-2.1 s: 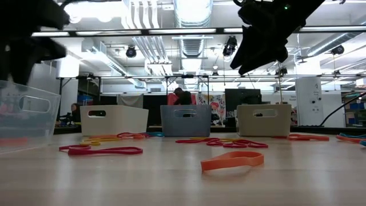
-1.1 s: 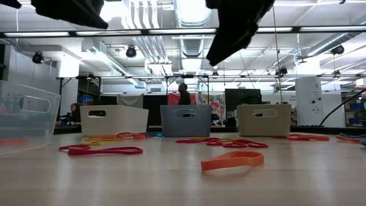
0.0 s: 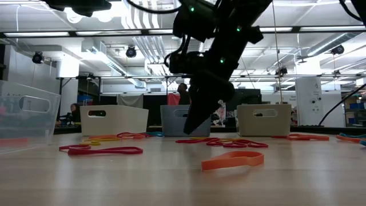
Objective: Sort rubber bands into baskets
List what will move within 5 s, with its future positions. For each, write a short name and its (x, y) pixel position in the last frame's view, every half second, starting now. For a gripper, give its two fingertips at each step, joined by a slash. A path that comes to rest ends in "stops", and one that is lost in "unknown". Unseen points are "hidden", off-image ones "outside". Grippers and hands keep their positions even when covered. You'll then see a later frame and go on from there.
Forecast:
thin red rubber band: (199, 141) (199, 141) (198, 139) (189, 130) (168, 109) (146, 83) (142, 54) (170, 70) (183, 92) (191, 108) (190, 109)
robot's left gripper: (109, 6)/(104, 4) (109, 6)/(104, 4) (110, 6)/(104, 4) (110, 6)/(104, 4) (113, 8)/(109, 6) outside outside outside outside (117, 2)/(115, 1) (117, 2)/(115, 1)
robot's right gripper: (187, 132)/(187, 128) (188, 146)/(188, 141) (188, 143)/(188, 143) (176, 111)/(176, 111) (156, 71)/(156, 71) (135, 38)/(135, 38) (139, 9)/(139, 9) (170, 45)/(170, 45) (188, 84)/(188, 84) (192, 89)/(192, 89) (190, 89)/(190, 89)

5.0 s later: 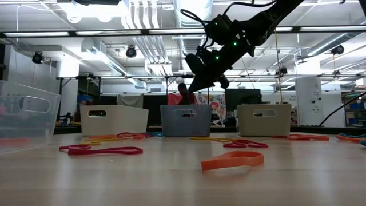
robot's left gripper: (117, 2)/(115, 1) (117, 2)/(115, 1) (117, 2)/(115, 1) (117, 3)/(115, 1) (116, 9)/(114, 7) (123, 38)/(121, 36) (113, 64)/(115, 62) (114, 104)/(118, 104) (106, 127)/(113, 130) (108, 138)/(113, 142) (115, 141)/(115, 141)
robot's right gripper: (190, 89)/(190, 89) (191, 97)/(191, 97) (193, 98)/(193, 98) (190, 97)/(194, 100) (184, 73)/(188, 78) (205, 36)/(206, 41) (211, 25)/(212, 32) (214, 29)/(215, 36) (215, 29)/(215, 37) stops

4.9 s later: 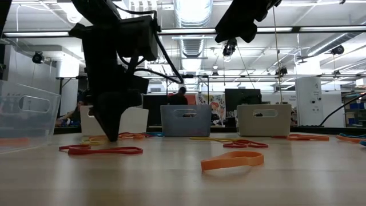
robot's left gripper: (114, 142)/(114, 142) (127, 114)/(127, 114) (113, 105)/(113, 105) (99, 132)/(102, 135) (92, 138)/(94, 141) (100, 140)/(100, 140) (121, 118)/(121, 118) (98, 124)/(101, 126) (87, 136)/(90, 139) (94, 142)/(94, 143) (131, 110)/(131, 110)
robot's right gripper: (217, 31)/(217, 39) (217, 35)/(217, 42) (218, 51)/(218, 57) (214, 46)/(214, 53) (214, 46)/(214, 53) (214, 46)/(214, 53) (214, 46)/(214, 53) (214, 46)/(214, 53) (214, 46)/(214, 53) (214, 46)/(214, 53) (216, 51)/(216, 58)

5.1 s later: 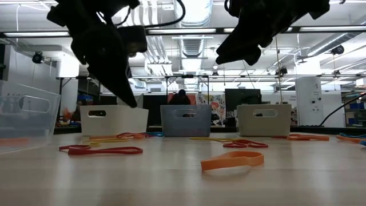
robot's left gripper: (134, 105)/(134, 105) (118, 132)/(119, 132) (113, 142)/(115, 143) (118, 144)/(118, 144) (143, 123)/(143, 123) (112, 136)/(113, 136) (102, 138)/(104, 140) (103, 146)/(103, 146) (120, 135)/(120, 135) (124, 133)/(124, 133) (116, 118)/(116, 118)
robot's right gripper: (217, 53)/(217, 60) (217, 54)/(217, 61) (216, 53)/(216, 60) (216, 53)/(216, 60) (216, 52)/(216, 60) (216, 52)/(216, 60) (216, 53)/(216, 61) (214, 64)/(214, 70) (197, 70)/(198, 76) (173, 97)/(177, 100) (150, 108)/(154, 108)

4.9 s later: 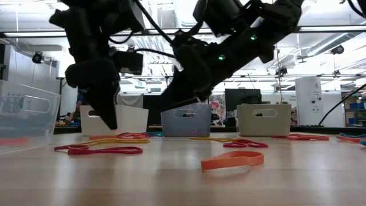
thin yellow rubber band: (109, 142) (109, 142) (109, 142) (111, 142) (106, 125) (129, 84) (165, 51) (232, 69) (243, 86) (254, 104) hidden
robot's left gripper: (114, 126)/(114, 126) (120, 78)/(120, 78) (117, 47)/(117, 47) (115, 40)/(115, 40) (113, 40)/(113, 40) (114, 39)/(114, 39) (117, 36)/(117, 36) (120, 40)/(120, 40) (122, 41)/(122, 41) (123, 43)/(123, 43) (123, 44)/(123, 44)
robot's right gripper: (154, 106)/(158, 107) (122, 119)/(132, 117) (117, 141)/(125, 138) (120, 143)/(120, 143) (113, 103)/(113, 103) (132, 45)/(132, 45) (165, 13)/(165, 13) (229, 41)/(229, 41) (251, 74)/(251, 74) (253, 83)/(255, 83) (243, 81)/(250, 80)

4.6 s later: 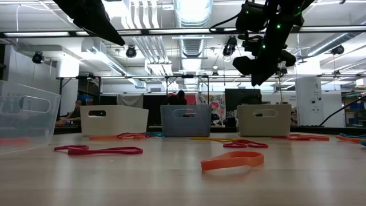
wide orange rubber band: (308, 137) (308, 137) (308, 137) (308, 137) (308, 137) (308, 137) (308, 137) (300, 135) (291, 133) (251, 108) (202, 73)
robot's left gripper: (123, 43)/(123, 43) (123, 44)/(123, 44) (123, 43)/(123, 43) (126, 53)/(126, 53) (122, 77)/(122, 77) (123, 79)/(123, 79) (123, 78)/(123, 78) (123, 78)/(123, 78) (131, 71)/(131, 71) (145, 53)/(145, 53) (148, 29)/(145, 25)
robot's right gripper: (253, 84)/(256, 83) (240, 77)/(247, 77) (231, 59)/(235, 59) (236, 45)/(239, 47) (276, 72)/(278, 74) (292, 104)/(296, 104) (289, 132)/(296, 129) (283, 143)/(288, 140) (281, 140)/(281, 140) (234, 89)/(234, 89) (193, 52)/(193, 52)

